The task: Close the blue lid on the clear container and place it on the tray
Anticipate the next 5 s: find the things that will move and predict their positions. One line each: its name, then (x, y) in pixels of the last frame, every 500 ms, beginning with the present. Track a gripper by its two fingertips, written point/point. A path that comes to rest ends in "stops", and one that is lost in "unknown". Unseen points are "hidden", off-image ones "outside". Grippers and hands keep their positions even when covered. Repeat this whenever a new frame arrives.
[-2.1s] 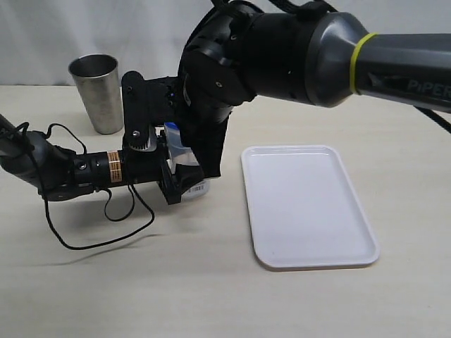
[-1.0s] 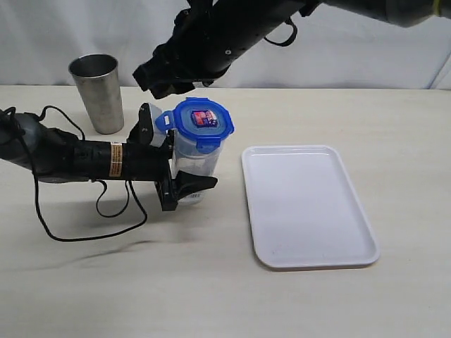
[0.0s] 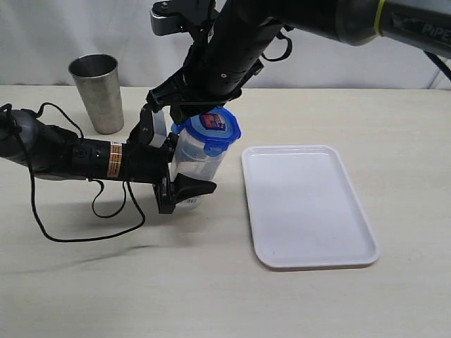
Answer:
clear container with blue lid: (201, 153) (202, 152) (204, 152) (205, 153) (202, 161) (200, 168) (197, 173) (195, 178) (194, 176) (200, 146) (197, 137)
robot's left gripper: (210, 155)/(217, 186) (210, 154)/(217, 185) (210, 154)/(217, 185) (210, 153)/(217, 185) (217, 143)/(217, 183) (220, 146)/(217, 187) (219, 153)/(216, 194) (216, 157)/(212, 199) (216, 155)/(212, 200) (217, 140)/(223, 176) (211, 132)/(223, 160)
robot's right gripper: (183, 110)/(211, 101) (185, 116)/(208, 106) (192, 129)/(214, 114) (183, 123)/(203, 106) (198, 101)/(211, 67) (215, 147)/(219, 116) (211, 153)/(214, 128) (206, 163)/(210, 142) (204, 163)/(209, 146) (196, 72)/(207, 55) outside

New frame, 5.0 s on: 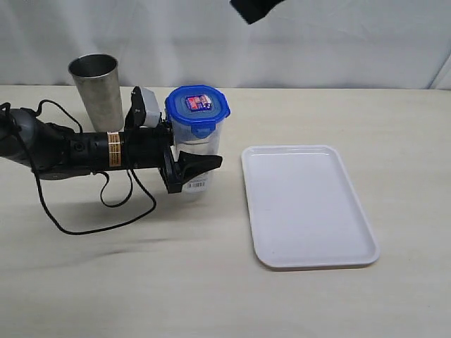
clear container with blue lid: (197, 137) (193, 130) (192, 128) (193, 127) (197, 130) (197, 129) (197, 127) (197, 127) (198, 130) (249, 102) (265, 123)
robot's left gripper: (211, 132)/(223, 160) (208, 126)/(222, 149) (207, 125)/(222, 147) (207, 122)/(222, 144) (213, 127)/(226, 152) (214, 126)/(228, 149) (213, 124)/(227, 147) (213, 124)/(227, 147) (214, 125)/(227, 150) (252, 102)/(267, 134) (272, 95)/(271, 134)

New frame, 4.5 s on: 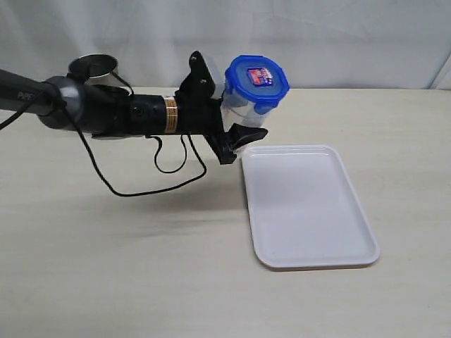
clear container with blue lid: (249, 102) (265, 123) (280, 143) (290, 144) (290, 145) (290, 145) (310, 124) (328, 98) (320, 82) (311, 138) (312, 156)
robot's left gripper: (252, 102)/(267, 134) (272, 95)/(271, 134) (284, 107)/(262, 139) (310, 128)/(278, 149) (311, 129)/(278, 150) (317, 131)/(285, 155) (308, 124)/(286, 157) (318, 80)/(337, 118) (333, 82)/(354, 108) (326, 136)/(342, 165) (323, 158)/(337, 189)

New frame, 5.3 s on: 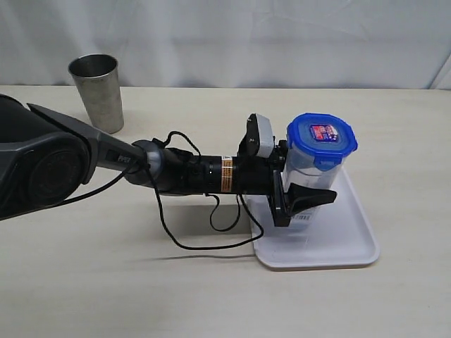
clear container with blue lid: (314, 165) (312, 174) (310, 175) (307, 171) (298, 164) stops
robot's left gripper: (327, 162)/(338, 196) (326, 169)/(336, 203) (324, 166)/(336, 207) (310, 160)/(322, 199) (303, 161)/(311, 201) (281, 162)/(285, 202) (275, 142)/(279, 181) (259, 131)/(260, 159) (247, 92)/(247, 92) stops

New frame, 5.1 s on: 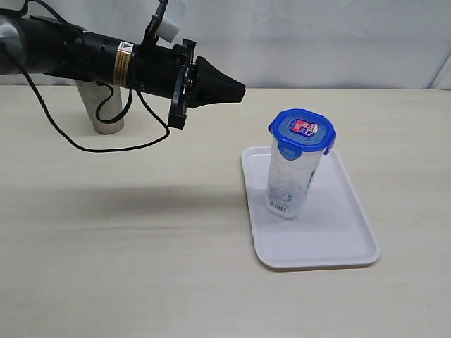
robot's left gripper: (246, 95)/(246, 95) (243, 92)/(243, 92) (245, 8)/(245, 8) (173, 32)/(173, 32) (20, 72)/(20, 72) outside outside outside outside outside outside

